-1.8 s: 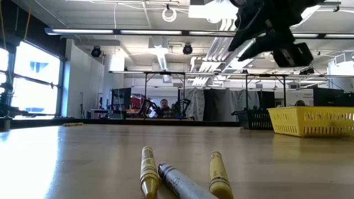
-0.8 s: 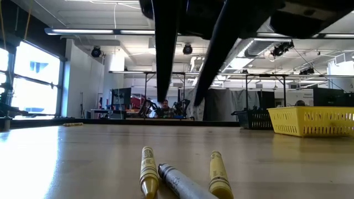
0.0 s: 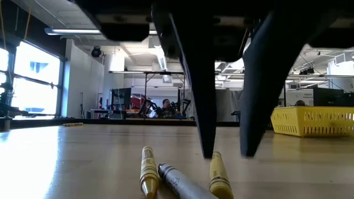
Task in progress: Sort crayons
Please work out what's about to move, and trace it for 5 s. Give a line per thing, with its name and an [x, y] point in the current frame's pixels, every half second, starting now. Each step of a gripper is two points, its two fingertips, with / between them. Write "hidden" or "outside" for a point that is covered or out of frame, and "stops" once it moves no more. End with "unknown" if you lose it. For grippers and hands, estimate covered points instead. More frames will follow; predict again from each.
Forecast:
yellow crayon: [219, 176] [244, 180] [211, 139] [206, 100] [198, 81] [201, 81] [178, 75] [166, 75] [203, 78] [240, 82] [260, 91]
robot's right gripper: [225, 141]/[251, 143] [243, 173]/[262, 173] [220, 135]/[221, 135] [213, 99]/[213, 99] [199, 80]/[199, 80] [202, 82]/[203, 82] [178, 75]/[178, 75] [165, 73]/[165, 73] [198, 73]/[199, 73] [238, 82]/[238, 82] [262, 93]/[262, 93]

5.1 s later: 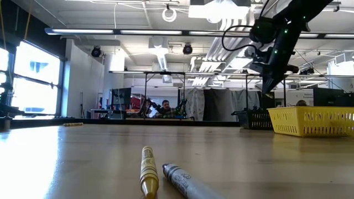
yellow crayon: [149, 172] [149, 172] [149, 172] [149, 172] [149, 172] [149, 172] [149, 172] [149, 172] [149, 172] [153, 172] [183, 169]
gray crayon: [192, 186] [192, 186] [192, 186] [192, 186] [192, 186] [192, 186] [192, 186] [192, 186] [192, 186] [192, 186] [252, 184]
robot's right gripper: [264, 93]/[265, 93] [260, 94]/[265, 95] [249, 88]/[255, 93] [239, 92]/[251, 103] [216, 85]/[230, 98] [177, 48]/[206, 71] [191, 17]/[231, 48] [145, 110]/[175, 129] [142, 137]/[162, 149] [158, 153]/[170, 159] [184, 161]/[194, 165]

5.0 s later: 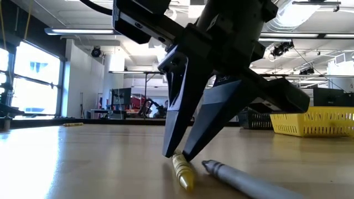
yellow crayon: [183, 169] [183, 161] [164, 135] [178, 83] [214, 62] [238, 76] [277, 93] [270, 107] hidden hidden hidden
gray crayon: [252, 184] [290, 180] [311, 173] [318, 170] stops
robot's left gripper: outside outside outside outside outside outside outside outside outside outside [100, 0]/outside
robot's right gripper: [184, 161]/[194, 165] [178, 156]/[179, 157] [157, 133]/[158, 133] [158, 72]/[159, 73] [199, 56]/[199, 56] [226, 76]/[226, 76] [269, 96]/[269, 97] [260, 108]/[260, 108] [257, 108]/[258, 108] [246, 102]/[248, 103] [218, 86]/[224, 89]

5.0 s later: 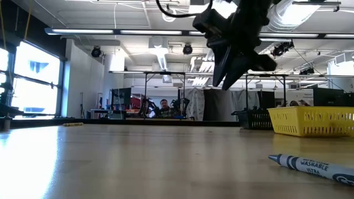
gray crayon: [319, 169] [319, 169] [325, 168] [333, 165] [333, 161] [318, 114] [311, 54] hidden hidden hidden hidden
robot's left gripper: [101, 0]/outside outside outside outside outside outside outside outside outside outside [119, 5]/[121, 2]
robot's right gripper: [218, 86]/[223, 89] [243, 94]/[256, 104] [353, 143]/outside outside outside [331, 152]/[332, 153] outside outside outside outside [306, 30]/[305, 31]

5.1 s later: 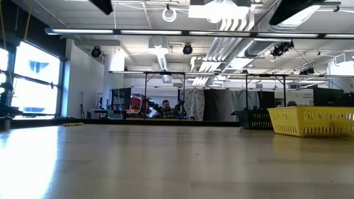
yellow crayon: [73, 124] [73, 124] [73, 124] [73, 124] [73, 124] [73, 124] [75, 124] [79, 123] [104, 104] [158, 40] [168, 34]
robot's left gripper: [112, 13]/[114, 11] [85, 55]/[87, 55] [75, 93]/[78, 93] [83, 95]/[87, 95] [83, 93]/[88, 94] [76, 114]/[82, 115] [69, 128]/[76, 130] [73, 128]/[74, 129] [100, 110]/[100, 110] [156, 45]/[156, 45] [170, 37]/[170, 37]
robot's right gripper: [274, 24]/[275, 24] [241, 51]/[243, 52] [216, 62]/[218, 63] [214, 60]/[218, 63] [215, 60]/[220, 63] [222, 68]/[227, 70] [223, 72]/[227, 75] [222, 72]/[227, 75] [221, 71]/[227, 75] [201, 33]/[204, 39] [186, 24]/[190, 30]

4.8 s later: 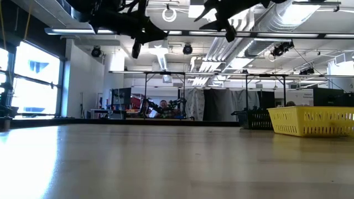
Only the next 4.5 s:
yellow crayon: [168, 34] [169, 33] [170, 33] [170, 33] [176, 39] [224, 71] [267, 99] hidden hidden hidden
robot's left gripper: [167, 37]/[167, 36] [170, 37]/[170, 36] [170, 37]/[170, 36] [172, 35]/[172, 34] [170, 40]/[171, 37] [170, 42]/[171, 35] [169, 41]/[170, 35] [160, 53]/[161, 47] [79, 75]/[78, 69] [29, 80]/[25, 74]
robot's right gripper: [196, 22]/[199, 28] [177, 26]/[181, 32] [164, 28]/[169, 34] [165, 32]/[169, 36] [167, 35]/[167, 35] [238, 80]/[239, 80] [265, 108]/[265, 108] [253, 103]/[257, 105] [189, 67]/[191, 74] [173, 34]/[176, 44]

